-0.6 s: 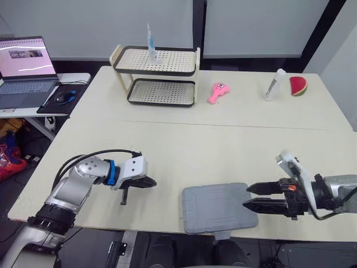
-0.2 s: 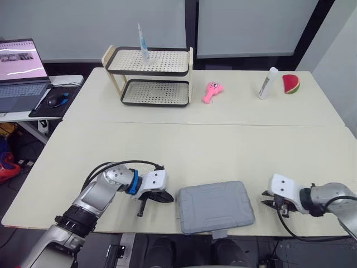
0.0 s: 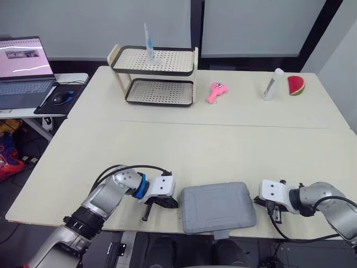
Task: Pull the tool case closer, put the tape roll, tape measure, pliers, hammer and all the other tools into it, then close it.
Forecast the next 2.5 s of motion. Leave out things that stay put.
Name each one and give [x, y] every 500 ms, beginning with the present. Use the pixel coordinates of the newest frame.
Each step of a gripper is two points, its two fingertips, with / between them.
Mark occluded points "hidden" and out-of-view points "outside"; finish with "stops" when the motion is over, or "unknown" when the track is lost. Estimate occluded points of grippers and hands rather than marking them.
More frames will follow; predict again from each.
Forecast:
left gripper: [178, 204]/[178, 207] [189, 193]/[188, 195] [187, 199]/[186, 201] [187, 200]/[186, 202] [179, 196]/[179, 198] [133, 152]/[142, 168]
right gripper: [254, 199]/[253, 201] [253, 207]/[252, 209] [252, 207]/[251, 209] [252, 208]/[251, 210] [257, 205]/[256, 207] [293, 163]/[285, 174]

